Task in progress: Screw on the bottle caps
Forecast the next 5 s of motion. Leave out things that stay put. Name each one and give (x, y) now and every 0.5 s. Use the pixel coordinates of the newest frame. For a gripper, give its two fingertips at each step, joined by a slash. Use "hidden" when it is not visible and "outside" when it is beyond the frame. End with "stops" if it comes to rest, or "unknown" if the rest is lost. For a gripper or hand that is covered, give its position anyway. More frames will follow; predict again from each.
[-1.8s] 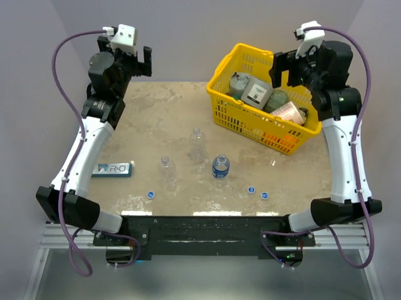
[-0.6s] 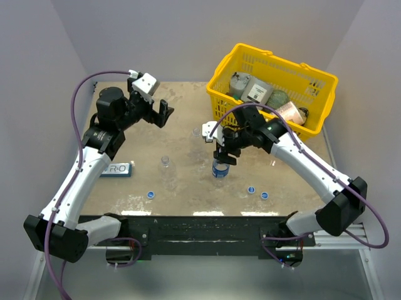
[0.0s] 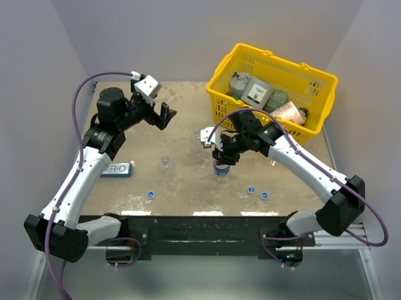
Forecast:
blue-labelled water bottle: (221, 170) (227, 122) (219, 119) (217, 120) (217, 119) (204, 110) (200, 107) (197, 104) stops
robot's left gripper: (158, 95)/(176, 111) (197, 105)/(204, 131) (218, 112)/(223, 137) (223, 118)/(227, 137) (222, 120)/(227, 136) (212, 106)/(220, 123) (206, 103)/(215, 119) (204, 101)/(213, 117) stops
robot's right gripper: (217, 162)/(217, 155) (232, 110)/(235, 101) (224, 110)/(225, 101) (223, 110)/(225, 101) (242, 106)/(252, 84) (260, 168)/(260, 152) (255, 191)/(249, 181) (253, 191)/(246, 183) (254, 193)/(247, 186) stops

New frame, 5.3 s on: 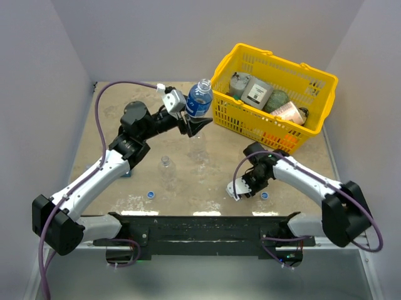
blue-labelled water bottle: (197, 105) (213, 141) (220, 160) (221, 172) stops
blue and white bottle cap: hidden hidden hidden (257, 154) (247, 158) (244, 165) (239, 166) (238, 169) stops
robot's left gripper: (204, 103)/(212, 119) (222, 135)/(225, 153) (227, 160)/(228, 178) (220, 171)/(226, 186) (218, 172)/(224, 187) (219, 169)/(224, 185) (218, 168)/(222, 185) stops
robot's right gripper: (253, 188)/(249, 184) (260, 142)/(261, 134) (261, 151)/(261, 142) (258, 157)/(258, 149) (249, 161)/(247, 154) (247, 168)/(244, 160) (242, 167)/(239, 160) (240, 176)/(236, 169) (241, 174)/(237, 168) (240, 170)/(236, 164) (239, 171)/(235, 165)

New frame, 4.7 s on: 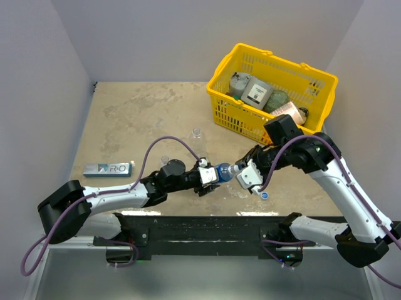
blue-labelled water bottle: (220, 173) (220, 173) (220, 174) (219, 175) (217, 175) (215, 174) (213, 173) (210, 170) (214, 177) (216, 180) (217, 180)
blue and white bottle cap: (237, 168) (236, 168) (236, 170) (233, 172) (229, 169) (225, 166) (222, 162) (217, 154) (226, 169) (229, 174) (231, 176)
robot's left gripper: (216, 169)/(220, 185) (216, 169)/(220, 185) (216, 168)/(220, 184) (213, 169)/(218, 185) (210, 167)/(216, 183) (209, 169)/(216, 183) (210, 171)/(218, 185) (210, 168)/(219, 181) (218, 174)/(221, 190) stops
robot's right gripper: (240, 171)/(236, 165) (238, 170)/(234, 165) (238, 172)/(234, 166) (237, 174)/(232, 169) (231, 172)/(229, 166) (226, 167)/(227, 162) (223, 165)/(225, 160) (231, 171)/(237, 148) (243, 170)/(235, 149) (239, 179)/(229, 167) (237, 183)/(226, 171)

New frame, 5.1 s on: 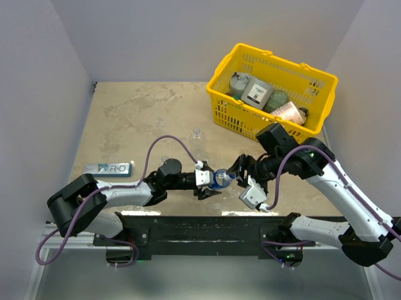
blue-labelled water bottle: (217, 179) (218, 179) (218, 179) (217, 176) (218, 169) (220, 165) (223, 176) (224, 179) (224, 179) (223, 178) (223, 174)
blue and white bottle cap: (232, 176) (233, 175) (234, 174) (229, 170) (228, 158) (229, 152) (234, 168) (238, 175) (237, 176) hidden (236, 167)
robot's left gripper: (220, 175)/(221, 192) (217, 176)/(220, 191) (218, 175)/(221, 191) (217, 175)/(220, 191) (212, 165)/(220, 178) (215, 165)/(223, 177) (221, 177)/(223, 192) (222, 177)/(223, 193) (222, 177)/(223, 192) (218, 175)/(221, 190) (212, 174)/(219, 188)
robot's right gripper: (237, 184)/(226, 173) (239, 180)/(231, 171) (238, 178)/(232, 170) (233, 178)/(229, 170) (229, 160)/(232, 154) (226, 140)/(236, 125) (253, 176)/(246, 158) (242, 180)/(234, 169) (240, 181)/(233, 174) (235, 175)/(231, 169) (236, 168)/(237, 163)

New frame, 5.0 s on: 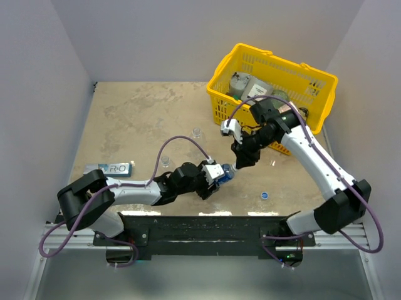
blue-labelled water bottle: (222, 174) (225, 169) (227, 175) (229, 176) (230, 177) (230, 178) (229, 171) (226, 162) (228, 158) (239, 141) (244, 142)
blue and white bottle cap: (236, 167) (238, 158) (242, 167) (246, 171) (245, 173) (245, 175) (241, 166) (238, 153) (239, 146) (249, 130) hidden
robot's left gripper: (212, 174)/(219, 187) (216, 170)/(223, 183) (222, 175)/(225, 189) (225, 173)/(226, 188) (225, 173)/(226, 188) (225, 174)/(226, 189) (217, 169)/(224, 183) (211, 161)/(221, 173) (215, 161)/(225, 172) (217, 163)/(229, 181) (221, 169)/(230, 188)
robot's right gripper: (236, 168)/(237, 163) (242, 143)/(243, 130) (258, 175)/(251, 159) (249, 176)/(241, 166) (247, 175)/(242, 169) (246, 178)/(241, 172) (236, 170)/(236, 163) (236, 154)/(240, 151) (238, 149)/(242, 148) (250, 131)/(254, 127) (252, 130)/(256, 125)

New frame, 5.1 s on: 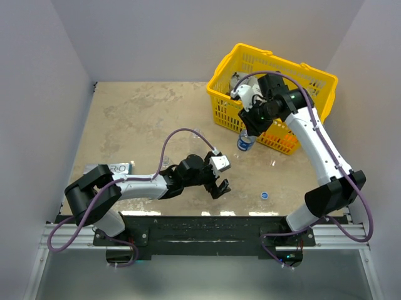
clear plastic bottle: (197, 146) (197, 146) (197, 146) (197, 146) (197, 146) (197, 146) (198, 146) (201, 136) (204, 114) (204, 120) (206, 124)
robot's left gripper: (221, 170)/(230, 189) (221, 170)/(230, 189) (222, 171)/(231, 190) (224, 149)/(230, 171) (154, 83)/(177, 101) (135, 85)/(161, 97) (140, 88)/(164, 100) (162, 97)/(180, 116) (186, 106)/(195, 130) (207, 119)/(211, 142) (210, 123)/(213, 144)
robot's right gripper: (250, 133)/(254, 128) (247, 138)/(251, 133) (242, 144)/(255, 127) (237, 124)/(252, 105) (209, 123)/(219, 108) (195, 139)/(202, 122) (192, 138)/(196, 128) (199, 122)/(201, 117) (211, 110)/(212, 102) (210, 112)/(211, 104) (212, 116)/(212, 108)

